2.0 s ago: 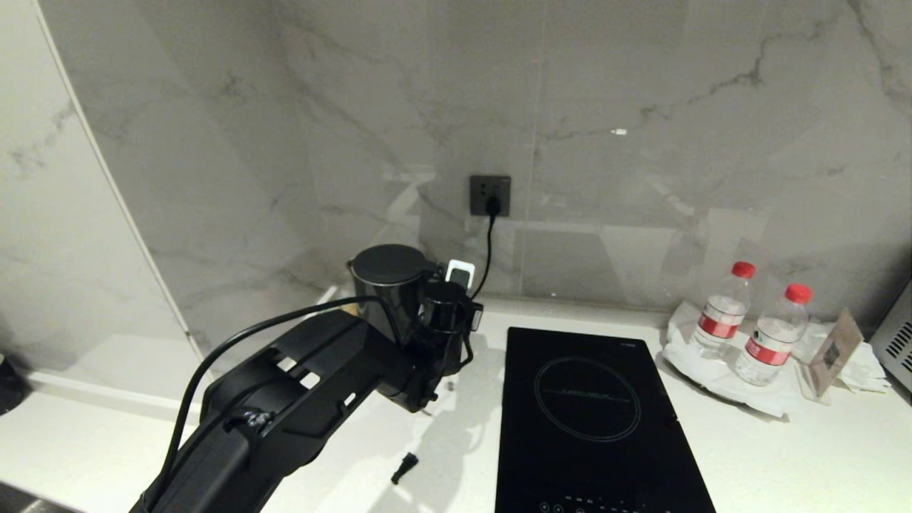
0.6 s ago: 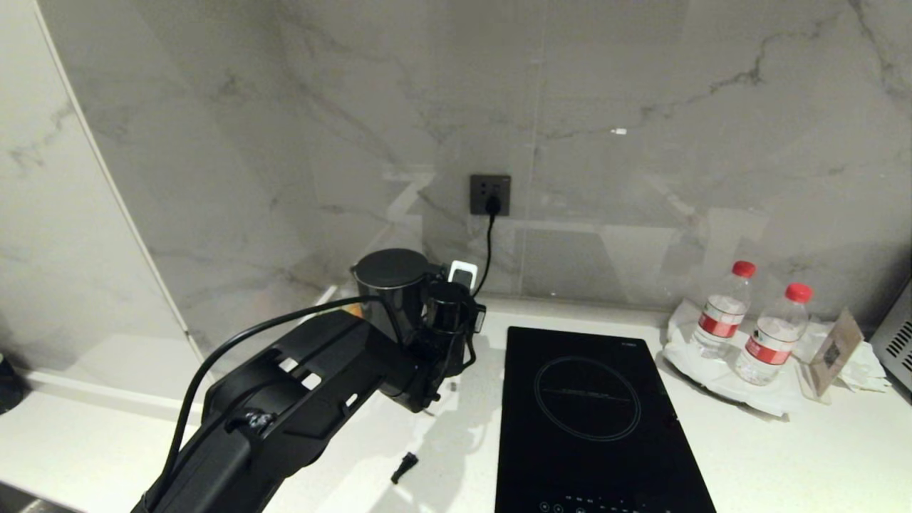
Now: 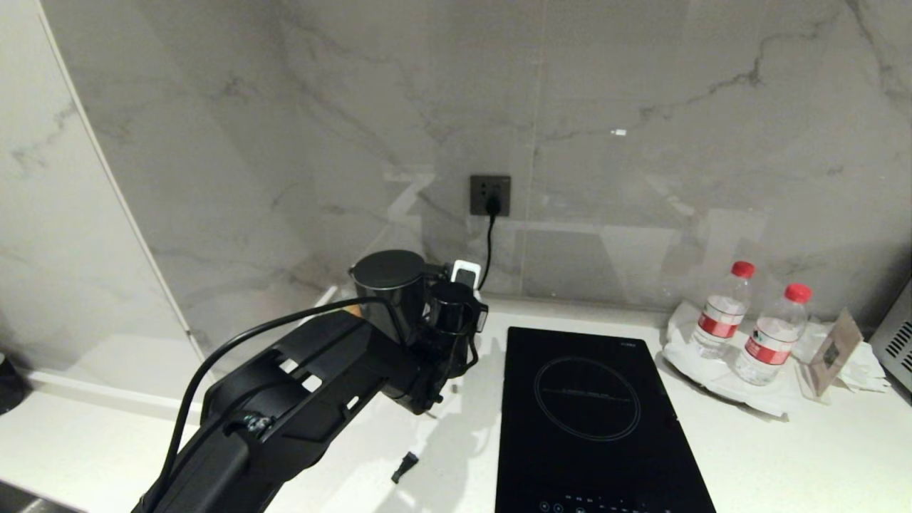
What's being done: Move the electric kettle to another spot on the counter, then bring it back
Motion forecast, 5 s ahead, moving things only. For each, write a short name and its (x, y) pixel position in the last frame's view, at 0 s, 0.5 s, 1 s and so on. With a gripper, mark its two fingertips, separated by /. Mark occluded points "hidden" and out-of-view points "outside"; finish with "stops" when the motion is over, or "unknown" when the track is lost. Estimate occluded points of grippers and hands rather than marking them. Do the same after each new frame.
robot's left gripper: (441, 280)/(473, 287) (439, 296)/(484, 306) (434, 307)/(485, 318) (425, 313)/(480, 324) (428, 318)/(490, 332) (434, 312)/(500, 328) (428, 316)/(495, 331) (427, 320)/(494, 333) (453, 329)/(479, 334) (464, 334)/(466, 334) (464, 335)/(466, 335)

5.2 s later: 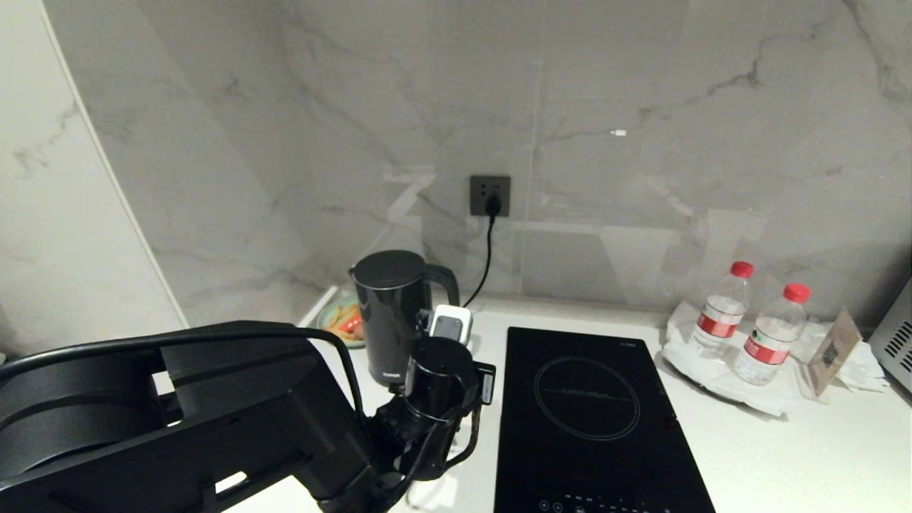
black electric kettle: (399, 318) (399, 318) (399, 317) (398, 311) (394, 298) stops
robot's left gripper: (465, 339)/(467, 339) (475, 370)/(477, 370) (475, 374)/(477, 374) (484, 371)/(487, 371) (486, 365)/(488, 365) (488, 367)/(490, 367) (491, 363)/(493, 363) (502, 359)/(504, 359) (516, 351)/(518, 351) (509, 352)/(511, 352) (497, 348)/(524, 352)

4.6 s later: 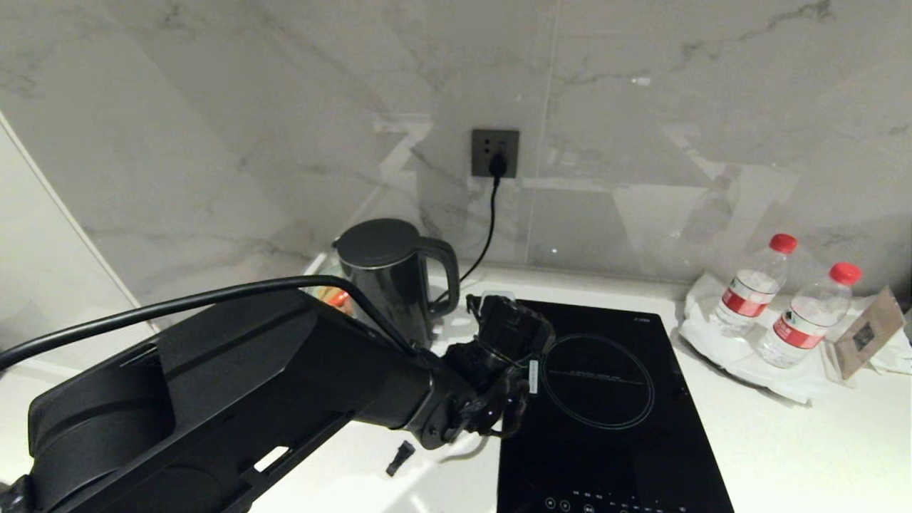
robot's left gripper: (509, 353)/(512, 353) (494, 344)/(528, 349) (481, 331)/(530, 338) (466, 316)/(518, 321) (452, 313)/(505, 319) (449, 317)/(503, 323) (445, 318)/(498, 324) (446, 321)/(498, 327) (444, 324)/(496, 329) (446, 326)/(499, 333) (450, 328)/(505, 336)

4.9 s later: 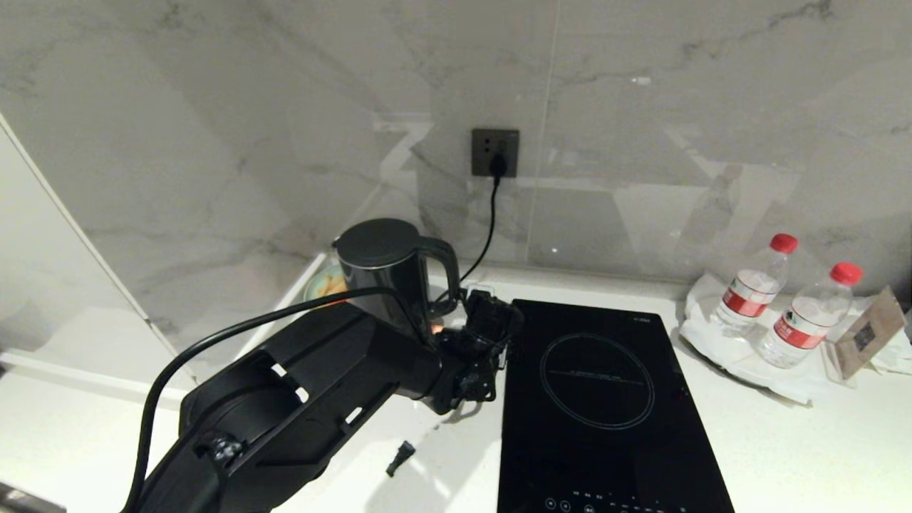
robot's left gripper: (450, 327)/(504, 334) (448, 333)/(503, 341) (438, 329)/(491, 337) (436, 330)/(488, 337) (437, 339)/(490, 348) (439, 339)/(498, 346) (434, 312)/(501, 317) (447, 280)/(516, 280) (455, 276)/(520, 275) stops

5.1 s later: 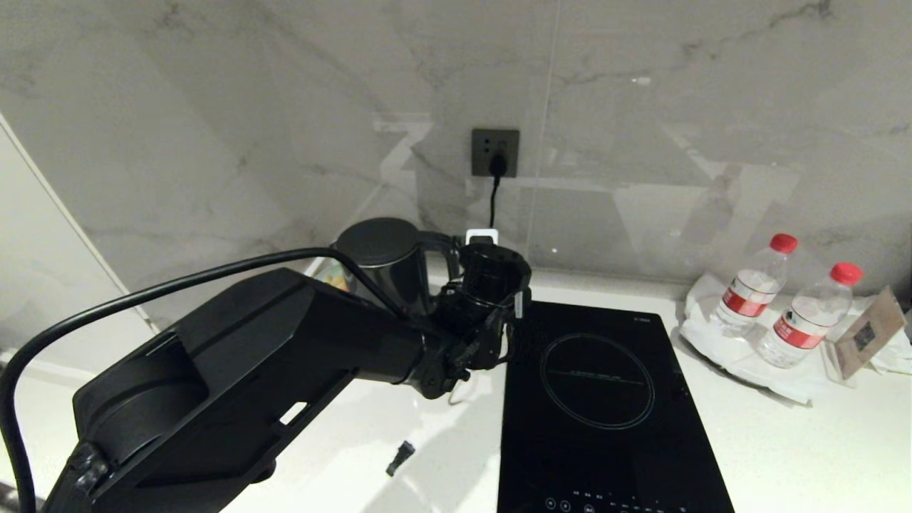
robot's left gripper: (461, 277)/(523, 277) (461, 279)/(525, 278) (467, 276)/(531, 273) (464, 269)/(526, 266) (452, 262)/(511, 258) (451, 264)/(509, 259) (460, 275)/(519, 270) (456, 268)/(515, 262) (448, 262)/(506, 255) (452, 259)/(513, 252) (456, 259)/(518, 252)

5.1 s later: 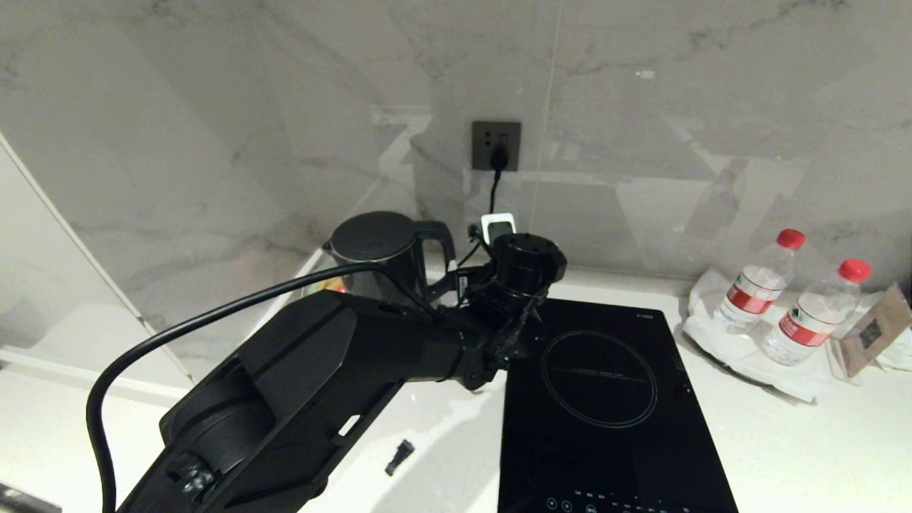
robot's left gripper: (456, 259)/(517, 252) (448, 257)/(508, 249) (438, 254)/(496, 246) (438, 252)/(495, 244) (430, 254)/(486, 246) (427, 253)/(483, 246) (433, 250)/(474, 244) (449, 249)/(458, 248) (447, 255)/(456, 253) (443, 273)/(453, 272) (433, 268)/(443, 267)

